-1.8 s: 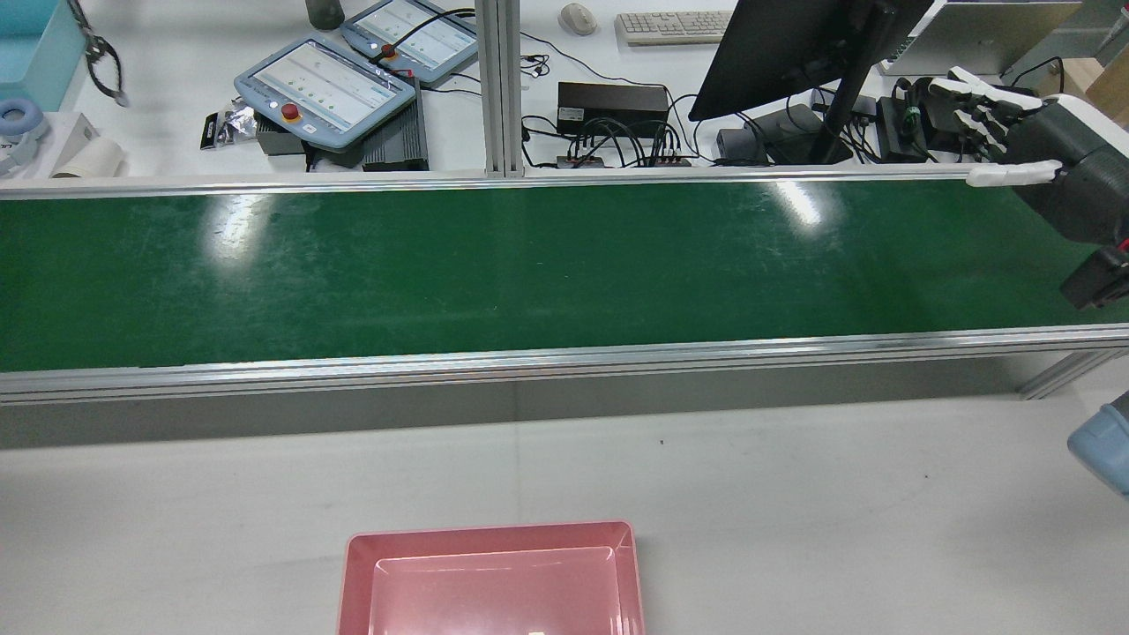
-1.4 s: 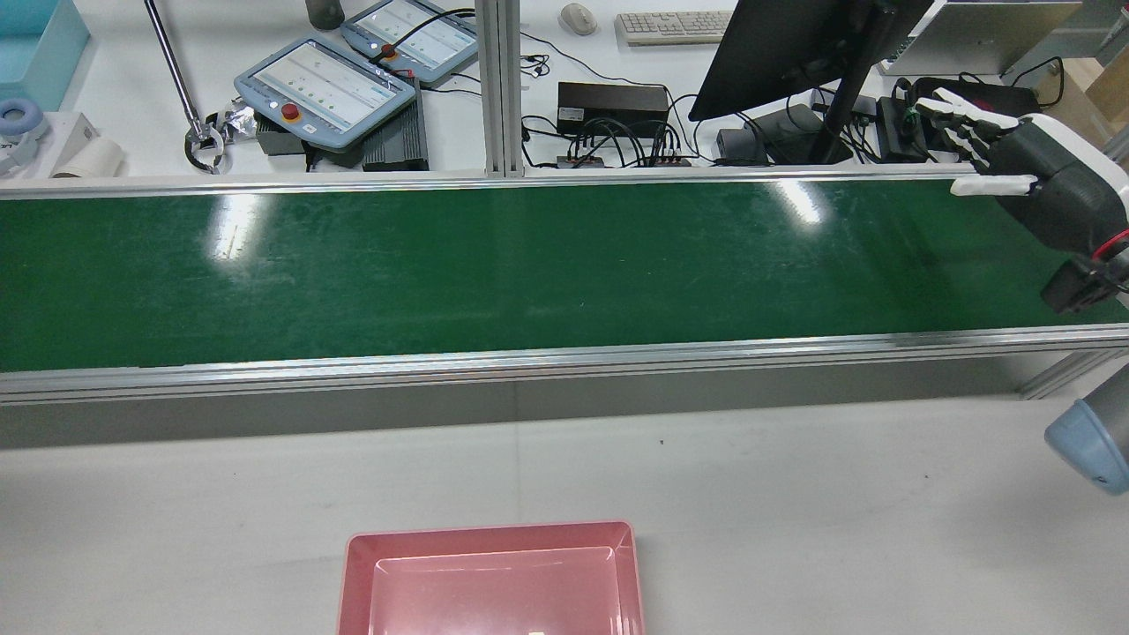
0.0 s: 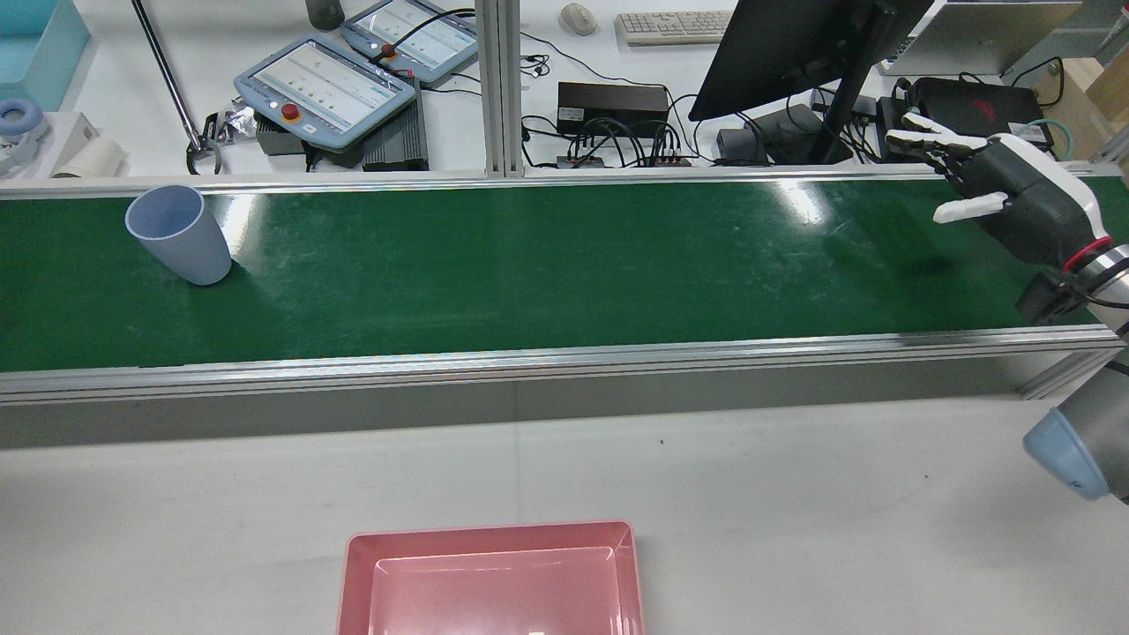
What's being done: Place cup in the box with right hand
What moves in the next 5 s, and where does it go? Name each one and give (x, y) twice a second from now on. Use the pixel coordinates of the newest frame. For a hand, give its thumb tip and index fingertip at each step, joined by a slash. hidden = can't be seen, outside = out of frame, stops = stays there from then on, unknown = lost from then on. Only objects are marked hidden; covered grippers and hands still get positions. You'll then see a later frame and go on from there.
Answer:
light blue plastic cup: (180, 233) (287, 230) (388, 227) (491, 224) (589, 221) (680, 218) (770, 216) (860, 215) (905, 208) (934, 177) (903, 164)
right robot hand: (933, 215)/(886, 136) (919, 217)/(876, 139) (913, 212)/(871, 135) (909, 215)/(867, 136) (904, 228)/(862, 148) (900, 239)/(857, 160) (898, 247)/(853, 168) (898, 252)/(852, 171) (891, 236)/(863, 175) (893, 201)/(870, 149) (861, 202)/(823, 139)

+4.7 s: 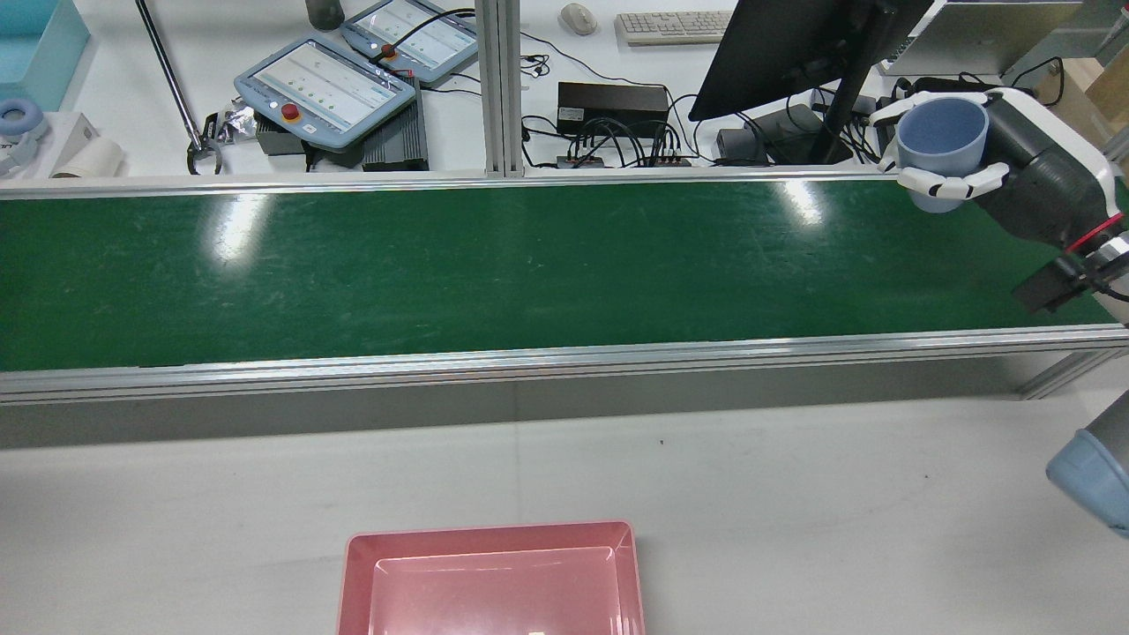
light blue plastic cup: (942, 152) (863, 189) (706, 407) (584, 580) (576, 599) (564, 633) hidden (585, 633) stops
right robot hand: (900, 176)/(870, 120) (825, 238)/(777, 170) (723, 462)/(607, 387) (644, 633)/(469, 552) (641, 633)/(460, 558) (635, 633)/(460, 567) (641, 617)/(479, 534) (679, 531)/(564, 382) (848, 352)/(705, 281) (926, 312)/(801, 224) (1005, 272)/(897, 168)

